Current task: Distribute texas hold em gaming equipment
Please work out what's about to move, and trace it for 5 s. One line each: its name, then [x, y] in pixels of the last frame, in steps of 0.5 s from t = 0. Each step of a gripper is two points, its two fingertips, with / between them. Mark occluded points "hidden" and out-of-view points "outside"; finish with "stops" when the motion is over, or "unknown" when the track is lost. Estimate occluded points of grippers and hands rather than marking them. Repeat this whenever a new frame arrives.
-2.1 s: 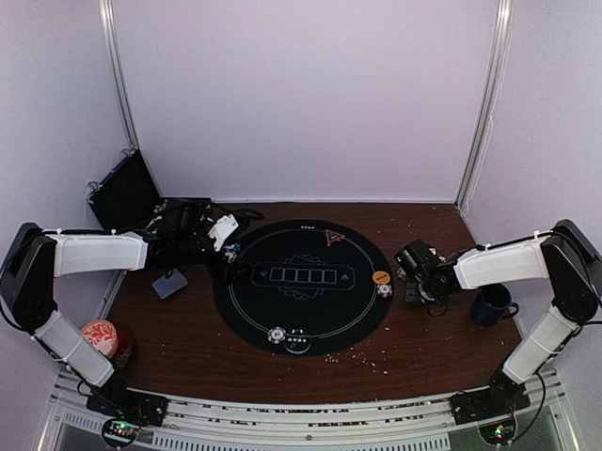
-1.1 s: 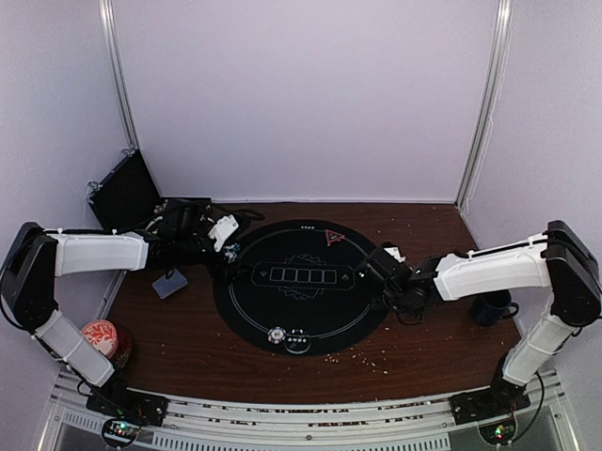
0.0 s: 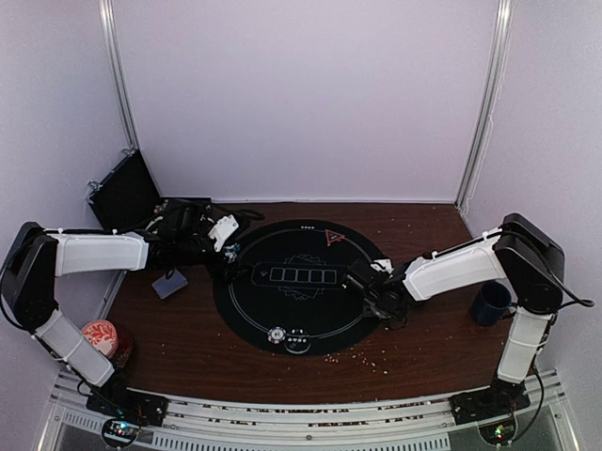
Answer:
right gripper: [370, 314]/[381, 309] [368, 313]/[383, 307] [372, 310]/[389, 304] [400, 300]/[413, 296] [410, 302]/[424, 297] stops

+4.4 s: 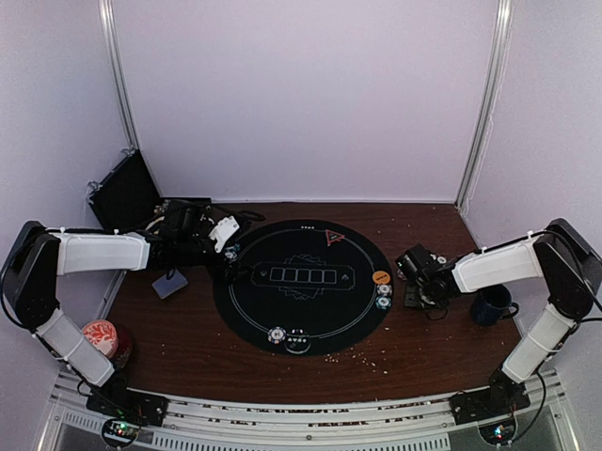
left gripper: [231, 279]/[245, 269] [231, 279]/[245, 269] [231, 279]/[245, 269] [231, 279]/[245, 269] [229, 277]/[243, 266] [222, 270]/[236, 255] [216, 261]/[231, 243] stops
right gripper: [411, 304]/[423, 300] [412, 304]/[423, 299] [412, 303]/[423, 299] [412, 303]/[423, 299] [396, 298]/[407, 294] [334, 293]/[343, 288] [247, 322]/[255, 316] [251, 341]/[260, 335] [252, 349]/[262, 342] stops

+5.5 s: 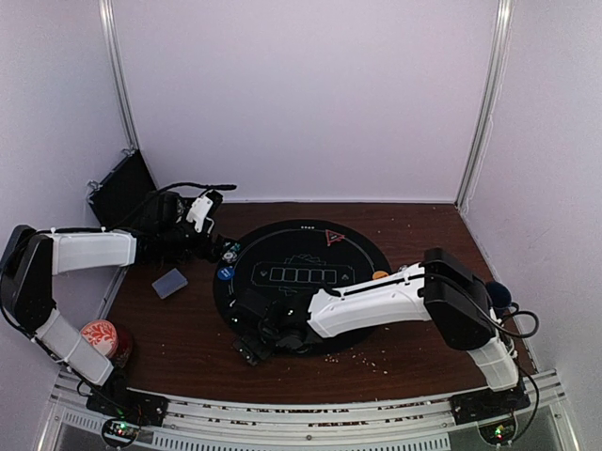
right gripper: [247, 352]/[259, 349] [250, 350]/[262, 348] [252, 347]/[264, 347] [253, 342]/[266, 345] [253, 341]/[268, 346] [253, 345]/[269, 352] [265, 338]/[282, 345] [347, 271]/[361, 269] [405, 263]/[422, 265] [418, 264]/[436, 269] [426, 265]/[446, 272]

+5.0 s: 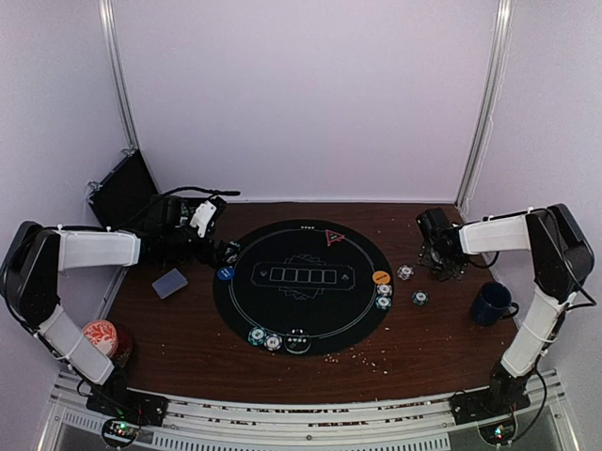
right gripper: [426, 265]/[446, 272] [427, 264]/[447, 271] [428, 264]/[447, 270] [429, 264]/[447, 269] [430, 264]/[447, 268] [431, 261]/[446, 265] [408, 257]/[421, 260] [328, 263]/[340, 265] [277, 283]/[289, 283] [275, 295]/[289, 293] [269, 301]/[285, 299]

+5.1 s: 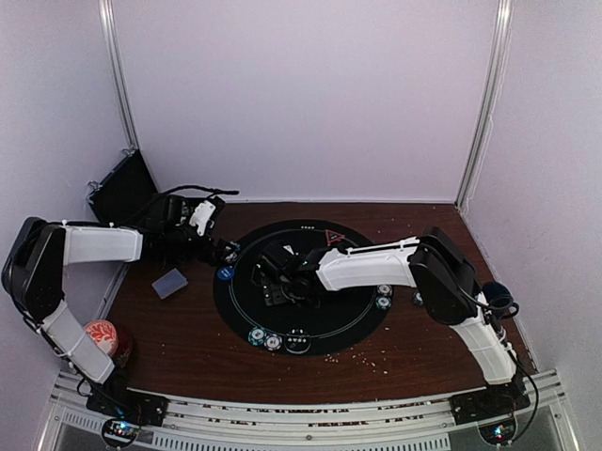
left gripper: [218, 265]/[233, 249] [248, 271]/[262, 261] [271, 285]/[285, 276] [281, 291]/[293, 282] [284, 294]/[295, 285] [283, 293]/[294, 285] [284, 291]/[292, 283] [282, 286]/[290, 278] [271, 260]/[279, 254] [266, 253]/[275, 248] [269, 261]/[279, 255]
right gripper: [268, 302]/[285, 300] [315, 266]/[332, 266] [380, 279]/[390, 272] [396, 276]/[396, 256] stops

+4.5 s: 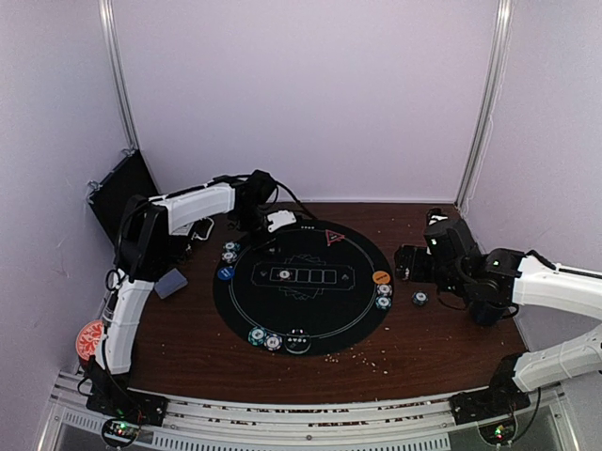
black and red poker chips: [284, 275] [284, 275] [284, 275] [284, 275] [284, 275] [284, 275] [284, 275] [284, 274] [283, 271] [280, 266] [271, 253]
left gripper: [266, 253]/[275, 248] [270, 262]/[279, 256] [273, 271]/[283, 264] [276, 279]/[287, 271] [276, 280]/[288, 271] [278, 280]/[288, 272] [279, 280]/[287, 272] [279, 279]/[287, 270] [278, 275]/[286, 267] [276, 271]/[283, 262] [265, 257]/[273, 248]

